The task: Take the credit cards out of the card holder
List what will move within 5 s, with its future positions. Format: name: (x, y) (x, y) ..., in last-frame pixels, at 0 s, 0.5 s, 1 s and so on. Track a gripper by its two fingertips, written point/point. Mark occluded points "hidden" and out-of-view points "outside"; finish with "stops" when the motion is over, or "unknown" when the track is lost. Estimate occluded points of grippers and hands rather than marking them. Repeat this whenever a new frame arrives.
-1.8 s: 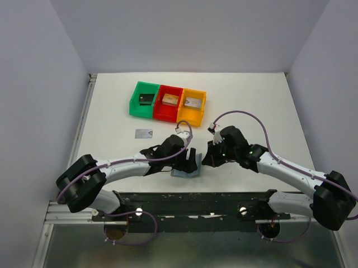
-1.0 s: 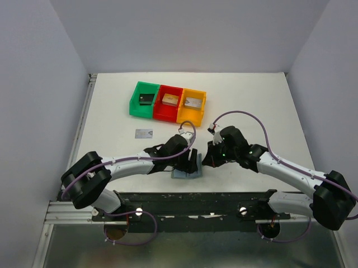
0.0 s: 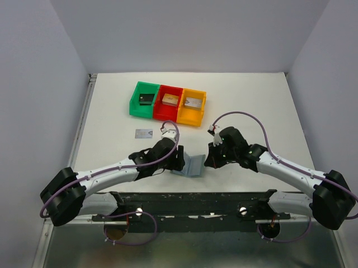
robot's left gripper: (172, 160)/(184, 163) (167, 161)/(179, 162) (174, 156)/(179, 157) (180, 160)/(180, 160) (178, 163)/(178, 163) (178, 164)/(178, 164) (178, 164)/(178, 164) (175, 164)/(175, 164) stops
robot's right gripper: (206, 164)/(206, 164) (206, 163)/(212, 161) (201, 154)/(201, 154) (188, 165)/(190, 165) (186, 166)/(190, 166) (187, 167)/(191, 167) (187, 168)/(189, 168) (188, 167)/(188, 167) (187, 167)/(189, 167) stops

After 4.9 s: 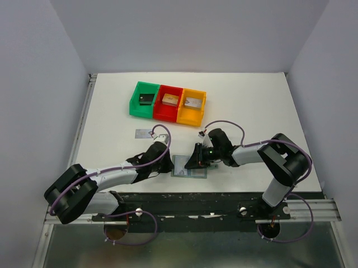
silver credit card: (181, 166) (181, 166) (181, 165) (181, 165) (182, 164) (182, 164) (186, 163) (188, 163) (190, 164) (192, 164) (194, 164)
robot's right gripper: (185, 167)/(187, 167) (185, 167)/(188, 168) (184, 165)/(187, 166) (184, 165)/(186, 166) (183, 165)/(185, 166) (182, 165)/(184, 167) (184, 166)/(186, 167) (188, 167)/(190, 167) (191, 167)/(192, 167) (193, 166)/(194, 166) (195, 166)/(195, 167)

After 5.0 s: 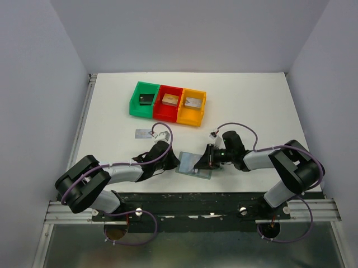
silver credit card: (194, 164) (197, 162) (203, 160) (210, 148) (204, 161) (201, 175) (199, 176) (198, 175) (163, 148) (148, 146) (145, 144)
robot's left gripper: (179, 163)/(179, 163) (179, 163)/(179, 163) (178, 164)/(179, 164) (173, 146)/(186, 146) (182, 151)/(188, 159) (188, 161)/(188, 171) (191, 170)/(191, 175) (191, 173)/(191, 173) (157, 141)/(157, 141) (142, 145)/(142, 145) (140, 143)/(140, 143)
robot's right gripper: (195, 166)/(195, 167) (198, 165)/(198, 165) (205, 163)/(205, 163) (213, 150)/(213, 150) (209, 165)/(209, 165) (207, 178)/(207, 178) (202, 178)/(202, 178) (202, 177)/(202, 176) (210, 157)/(213, 153) (206, 161)/(210, 158) (206, 163)/(210, 160)

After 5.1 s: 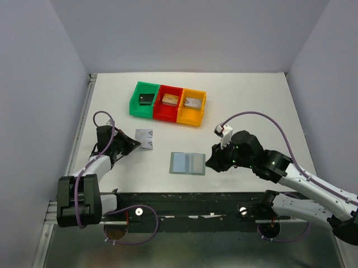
robot's left gripper: (140, 142)/(140, 142) (139, 142)/(139, 142) (136, 145)/(141, 140) (127, 142)/(133, 136) (151, 154)/(160, 150) (146, 158)/(159, 150) (162, 156)/(174, 152) (184, 155)/(193, 155) (191, 156)/(201, 157) (191, 158)/(200, 158) (192, 160)/(201, 161)
robot's right gripper: (206, 163)/(210, 160) (207, 165)/(211, 161) (207, 165)/(212, 162) (210, 160)/(220, 156) (211, 163)/(220, 163) (209, 165)/(215, 165) (210, 162)/(210, 162) (208, 158)/(208, 158) stops

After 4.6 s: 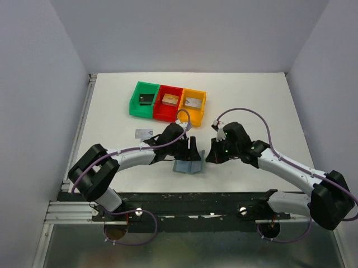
robot's left gripper: (191, 158)/(200, 158) (192, 160)/(201, 161) (188, 159)/(198, 160) (186, 160)/(196, 161) (180, 158)/(191, 160) (182, 153)/(184, 153) (184, 160)/(184, 160) (180, 161)/(180, 161) (178, 162)/(178, 162) (179, 162)/(179, 162) (176, 158)/(176, 158)
robot's right gripper: (207, 160)/(207, 160) (206, 159)/(206, 159) (206, 158)/(206, 158) (210, 159)/(210, 159) (212, 157)/(220, 155) (196, 154)/(202, 153) (189, 159)/(195, 160) (188, 162)/(194, 163) stops

